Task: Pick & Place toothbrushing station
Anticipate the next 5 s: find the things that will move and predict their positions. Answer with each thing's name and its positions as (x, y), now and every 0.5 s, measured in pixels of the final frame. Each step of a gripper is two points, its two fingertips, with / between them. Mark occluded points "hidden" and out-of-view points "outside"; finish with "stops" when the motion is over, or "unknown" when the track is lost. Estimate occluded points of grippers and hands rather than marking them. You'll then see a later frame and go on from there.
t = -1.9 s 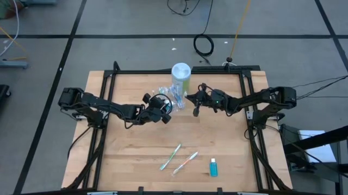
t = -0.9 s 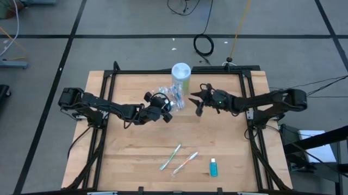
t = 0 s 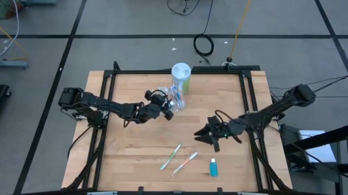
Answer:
robot's right gripper: (195, 138)/(195, 134) (199, 150)/(201, 147) (215, 157)/(218, 156) (212, 159)/(215, 158) (210, 153)/(212, 150) (209, 158)/(213, 154) (212, 161)/(217, 159) (212, 162)/(217, 160) (211, 161)/(214, 160) (210, 159)/(212, 157) (207, 167)/(209, 163)

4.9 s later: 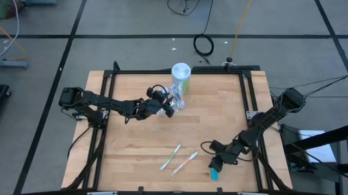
small blue mouthwash bottle: (214, 171) (214, 171) (214, 171) (214, 171) (214, 171) (214, 171) (213, 171) (199, 144) (185, 118) (176, 106) (170, 105)
robot's left gripper: (170, 93)/(173, 96) (170, 94)/(174, 97) (170, 94)/(174, 97) (170, 94)/(174, 97) (170, 94)/(174, 97) (170, 94)/(174, 97) (170, 94)/(174, 97) (171, 94)/(174, 97) (169, 91)/(173, 94) (160, 82)/(163, 87) (160, 83)/(163, 88)
robot's right gripper: (209, 167)/(212, 164) (203, 165)/(205, 162) (217, 168)/(222, 167) (214, 164)/(218, 163) (212, 166)/(216, 164) (212, 166)/(215, 164) (209, 165)/(211, 163) (199, 150)/(200, 149) (186, 118)/(187, 115) (176, 98)/(177, 96) (170, 102)/(172, 100)

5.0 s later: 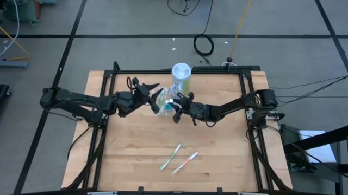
green and white toothbrush: (171, 157) (171, 157) (171, 157) (171, 157) (171, 157) (171, 157) (171, 157) (171, 157) (171, 157) (171, 157) (169, 145)
robot's left gripper: (160, 83)/(163, 88) (160, 84)/(163, 88) (160, 84)/(163, 88) (160, 84)/(164, 89) (164, 100)/(166, 105) (162, 132)/(163, 137) (169, 153)/(170, 157) (173, 154)/(175, 159) (171, 152)/(172, 157) (169, 157)/(171, 161) (167, 155)/(168, 157)
robot's right gripper: (170, 102)/(172, 100) (172, 104)/(174, 101) (173, 103)/(176, 99) (173, 104)/(176, 99) (180, 109)/(183, 103) (185, 117)/(187, 111) (190, 145)/(188, 139) (192, 151)/(190, 145) (196, 150)/(194, 144) stops

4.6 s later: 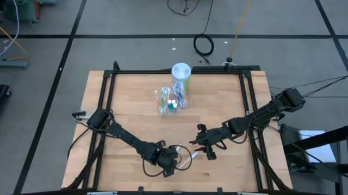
green and white toothbrush: (171, 157) (169, 142) (168, 126) (166, 112) (160, 105) (147, 96) (153, 97) (156, 98) (159, 100) (162, 101) (161, 105)
robot's left gripper: (170, 157)/(171, 162) (167, 153)/(167, 154) (164, 126)/(164, 126) (163, 112)/(163, 112) (157, 107)/(157, 107) (144, 95)/(144, 95) (152, 96)/(152, 96) (156, 99)/(156, 99) (159, 102)/(158, 102) (161, 102)/(160, 102) (163, 105)/(159, 109)

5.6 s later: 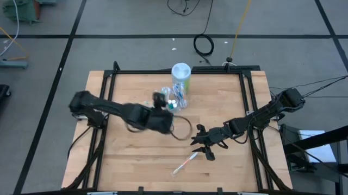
green and white toothbrush: (157, 107) (157, 107) (157, 107) (157, 107) (157, 107) (157, 107) (157, 107) (161, 105) (164, 102) stops
robot's left gripper: (168, 102)/(167, 108) (141, 89)/(146, 95) (146, 103)/(151, 108) (144, 109)/(148, 112) (148, 105)/(152, 108) (152, 103)/(156, 106) (155, 104)/(156, 104) (162, 102)/(162, 102) (166, 101)/(166, 101) (168, 103)/(169, 105) (167, 103)/(170, 107)
robot's right gripper: (192, 151)/(191, 145) (192, 151)/(191, 145) (191, 151)/(190, 145) (191, 151)/(190, 145) (191, 151)/(189, 145) (191, 151)/(189, 145) (191, 151)/(189, 145) (191, 151)/(189, 145) (191, 151)/(189, 145) (188, 146)/(186, 140) (184, 151)/(182, 143)

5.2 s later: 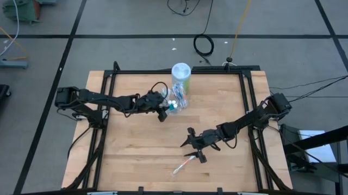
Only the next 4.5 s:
orange and white toothbrush: (185, 163) (185, 163) (185, 162) (184, 161) (181, 159) (177, 134) (178, 103) (169, 97) (165, 99) (164, 101)
robot's left gripper: (167, 102)/(170, 107) (160, 100)/(164, 107) (157, 101)/(160, 107) (157, 104)/(161, 110) (157, 109)/(159, 116) (155, 106)/(156, 114) stops
robot's right gripper: (184, 155)/(181, 147) (180, 166)/(177, 158) (182, 172)/(178, 165) (182, 165)/(180, 162) (179, 161)/(178, 161) (175, 137)/(175, 136) (181, 101)/(181, 100) (171, 93)/(171, 93) (170, 92)/(170, 92) (178, 94)/(178, 94)

